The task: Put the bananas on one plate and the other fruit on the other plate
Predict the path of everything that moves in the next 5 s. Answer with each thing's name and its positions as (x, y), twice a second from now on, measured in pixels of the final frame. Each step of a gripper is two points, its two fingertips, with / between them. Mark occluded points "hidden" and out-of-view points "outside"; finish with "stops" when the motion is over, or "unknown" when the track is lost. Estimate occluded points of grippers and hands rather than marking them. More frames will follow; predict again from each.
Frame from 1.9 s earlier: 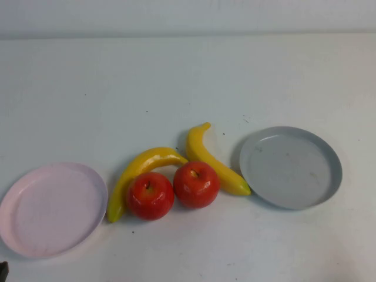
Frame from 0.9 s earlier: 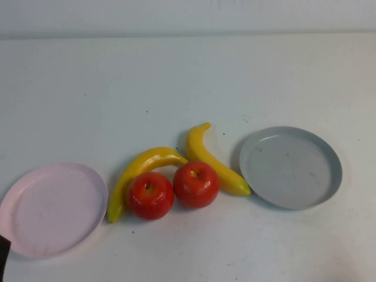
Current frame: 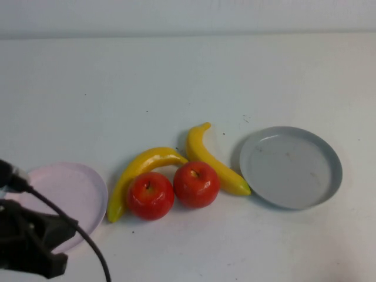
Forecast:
red apple: (150, 196) (150, 196) (150, 196) (150, 196) (150, 196) (151, 193) (155, 189) (69, 187) (53, 195) (54, 206) (51, 207)
robot's left gripper: (71, 227)/(71, 227) (138, 190)/(143, 197) (134, 175)/(156, 208) (140, 170)/(160, 203) (144, 171)/(164, 202) (146, 173)/(166, 204) (150, 170)/(168, 197) (50, 167)/(82, 177) (38, 186)/(72, 192) (27, 163)/(68, 170) (160, 169)/(186, 204)

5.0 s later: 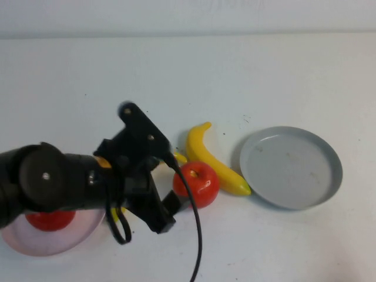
red apple: (51, 207) (51, 208) (51, 208) (52, 208) (52, 209) (52, 208) (52, 208) (52, 208) (50, 207) (44, 210) (40, 215)
red apple: (196, 184) (196, 184) (196, 184) (197, 185) (199, 186) (200, 184) (186, 178) (128, 175) (95, 175) (85, 179) (81, 184)
robot's left gripper: (160, 169)/(186, 204) (197, 163)/(216, 201) (195, 150)/(218, 182) (189, 155)/(212, 185) (192, 169)/(213, 198) (194, 168)/(210, 192) (195, 157)/(211, 181) (103, 148)/(125, 171) (85, 155)/(109, 170) (67, 158)/(98, 172) (55, 134)/(93, 148)

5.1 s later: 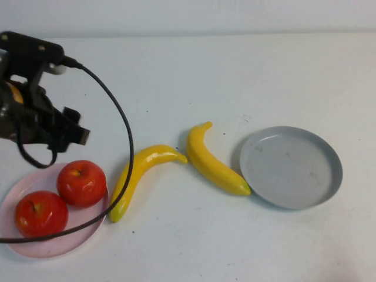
robot's left gripper: (49, 123)/(77, 133) (1, 148)/(2, 148) outside outside outside outside stops
robot's right gripper: outside outside outside outside outside outside outside outside outside outside (286, 154)/(286, 154)

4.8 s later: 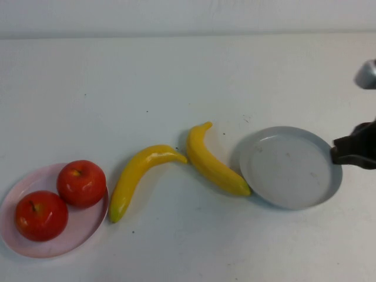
yellow banana: (212, 163) (212, 163) (212, 163) (210, 153) (208, 142) (266, 139) (308, 145) (300, 163) stops
robot's right gripper: (334, 157)/(334, 157) (233, 160)/(236, 159) (200, 165)/(219, 149) (204, 175)/(219, 162) (201, 163)/(213, 153) (222, 103)/(239, 96) (306, 163)/(324, 160) (287, 170)/(312, 166) (251, 133)/(271, 125) (178, 143)/(175, 119) (170, 161)/(166, 138)

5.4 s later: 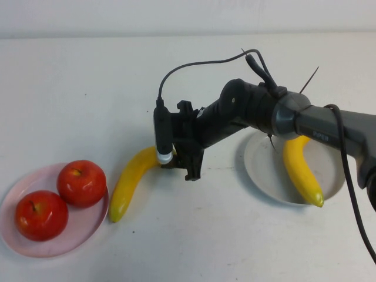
yellow banana: (138, 174) (137, 178) (168, 158) (241, 143) (273, 143) (266, 143) (268, 144) (276, 148) stops
robot's right gripper: (166, 166)/(164, 143) (163, 162)/(164, 147) (183, 143)/(185, 127) (282, 130)/(279, 114) (306, 119)/(300, 105) (284, 124)/(281, 110) (297, 126)/(292, 109) (296, 134)/(290, 105) (286, 92)/(286, 91) (302, 99)/(302, 99) outside

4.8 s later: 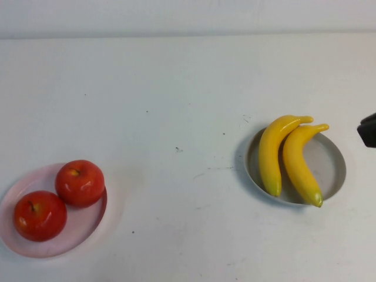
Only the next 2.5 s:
robot's right gripper: (369, 129)/(369, 129) outside outside outside outside outside

